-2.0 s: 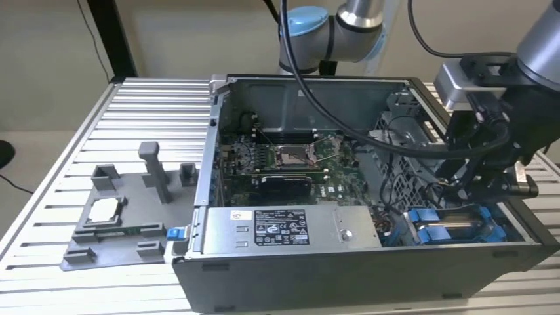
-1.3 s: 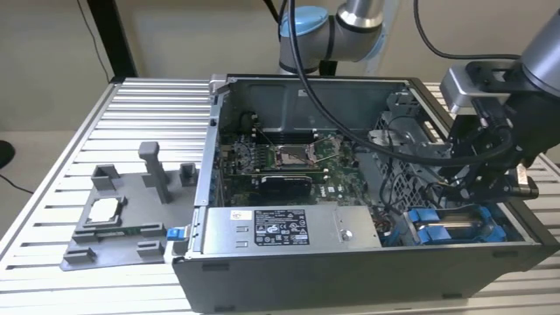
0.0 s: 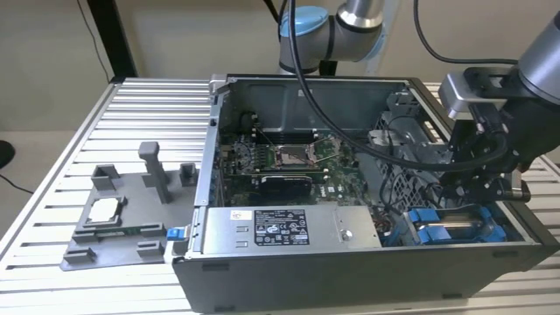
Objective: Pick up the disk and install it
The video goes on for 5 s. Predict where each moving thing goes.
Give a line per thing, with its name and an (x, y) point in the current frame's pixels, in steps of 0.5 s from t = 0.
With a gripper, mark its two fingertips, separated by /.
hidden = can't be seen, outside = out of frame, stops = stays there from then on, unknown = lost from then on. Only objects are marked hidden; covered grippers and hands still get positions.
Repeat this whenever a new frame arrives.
gripper: (451, 187)/(451, 187) (451, 187)/(451, 187) (451, 187)/(451, 187) (451, 187)/(451, 187) (451, 187)/(451, 187) (452, 190)/(452, 190) (454, 196)/(454, 196) (455, 196)/(455, 196) stops

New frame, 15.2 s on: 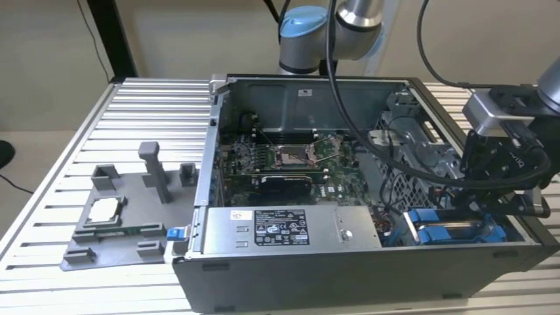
gripper: (462, 207)/(462, 207) (462, 208)/(462, 208) (462, 208)/(462, 208) (455, 178)/(483, 231) (460, 171)/(489, 224) (463, 166)/(494, 219) (463, 166)/(494, 219) (463, 166)/(494, 219) (463, 166)/(494, 219) (467, 164)/(498, 217) (474, 163)/(505, 215)

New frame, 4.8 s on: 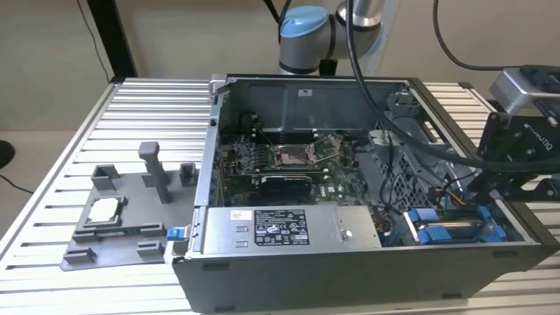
gripper: (472, 163)/(502, 216) (478, 162)/(510, 215) (478, 163)/(509, 215) (477, 163)/(508, 216) (477, 163)/(508, 216) (477, 163)/(508, 216) (477, 163)/(507, 216) (484, 193)/(484, 193) (484, 193)/(484, 193) (482, 192)/(482, 192) (472, 191)/(472, 191)

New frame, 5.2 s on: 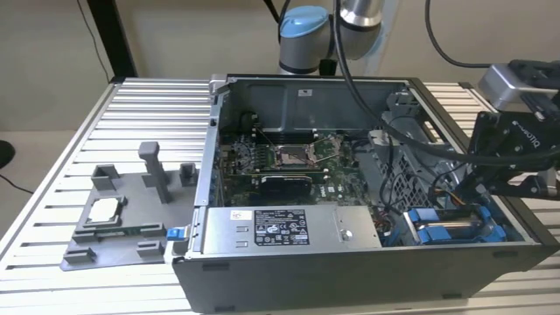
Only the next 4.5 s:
black data cable: (446, 177) (441, 177) (437, 178) (436, 179) (436, 183) (436, 185) stops
gripper: (468, 191)/(468, 191) (458, 192)/(458, 192) (456, 192)/(456, 192) (453, 194)/(453, 194) (453, 198)/(453, 198) (451, 200)/(451, 200) stops

